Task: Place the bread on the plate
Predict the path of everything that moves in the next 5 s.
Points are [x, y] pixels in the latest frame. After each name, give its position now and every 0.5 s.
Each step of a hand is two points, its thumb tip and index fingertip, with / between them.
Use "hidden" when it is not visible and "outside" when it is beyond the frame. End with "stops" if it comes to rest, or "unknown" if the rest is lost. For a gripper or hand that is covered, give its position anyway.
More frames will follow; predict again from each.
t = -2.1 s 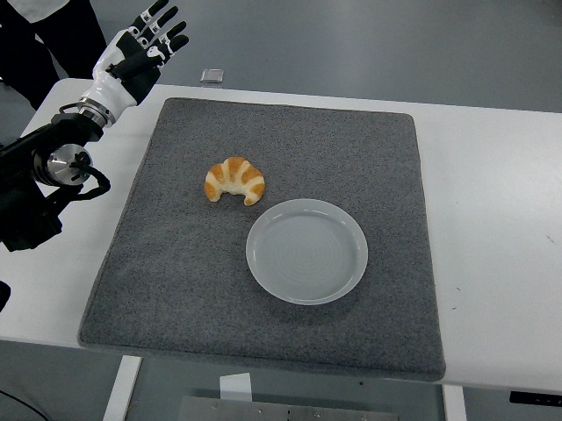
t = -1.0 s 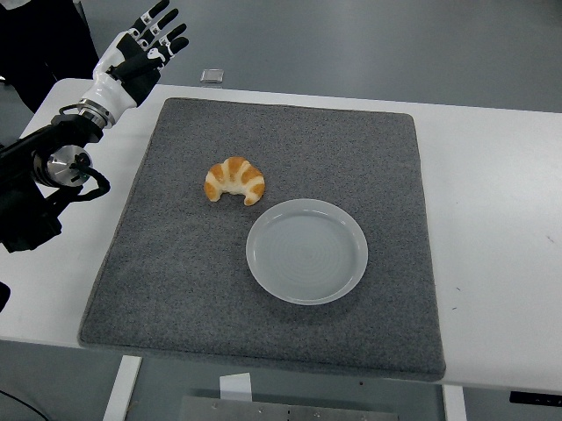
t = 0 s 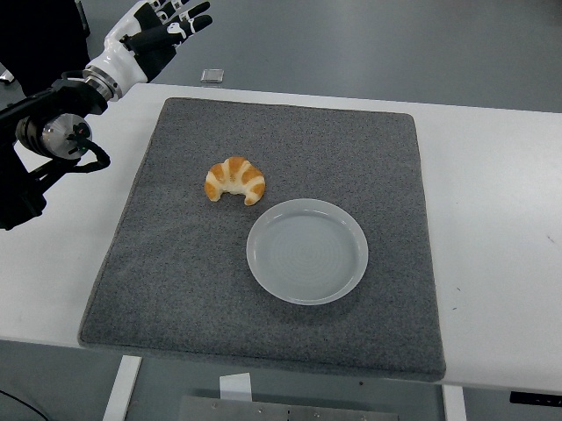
golden croissant: [234, 180] [234, 180] [234, 180] [234, 180] [235, 180] [235, 179] [235, 176] [236, 171] [231, 156] [191, 102] [222, 62]
black and white robot hand: [194, 26]/[188, 0] [224, 60]/[224, 0] [209, 136]/[236, 70] [227, 180]/[258, 117] [242, 197]/[267, 136] [241, 202]/[265, 146] [243, 194]/[262, 150] [244, 187]/[261, 157] [239, 172]/[254, 148] [202, 118]/[216, 92] [232, 80]/[251, 52]

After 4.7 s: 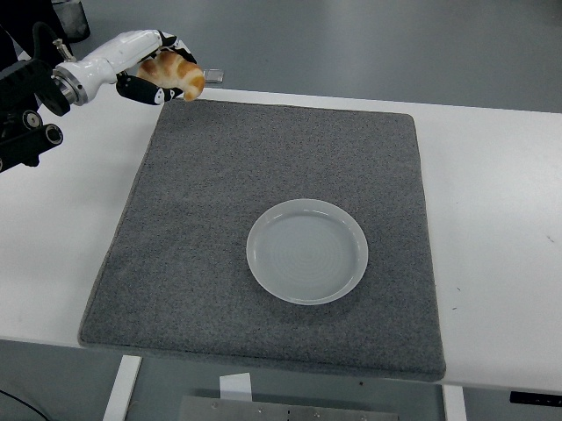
golden croissant: [171, 75] [251, 56] [309, 88] [329, 173] [329, 218] [319, 239] [313, 243] [307, 245] [304, 248] [303, 246] [303, 242]
black and white robot hand: [183, 91]/[197, 64] [260, 74]/[281, 45] [316, 105]/[343, 79] [335, 186]/[366, 166] [336, 231]/[365, 212] [325, 251]/[352, 231] [319, 255]/[345, 235] [315, 258]/[338, 237] [312, 260]/[336, 239] [310, 259]/[336, 232] [310, 257]/[339, 218]

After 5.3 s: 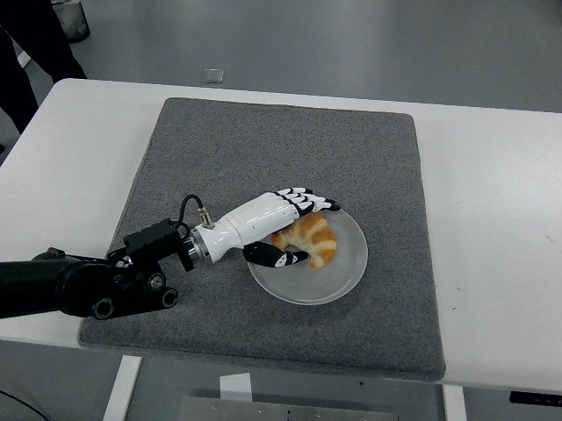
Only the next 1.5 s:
black and white robot hand: [309, 255]/[341, 208] [310, 245]/[339, 174] [300, 146]/[308, 59] [246, 41]/[235, 10]

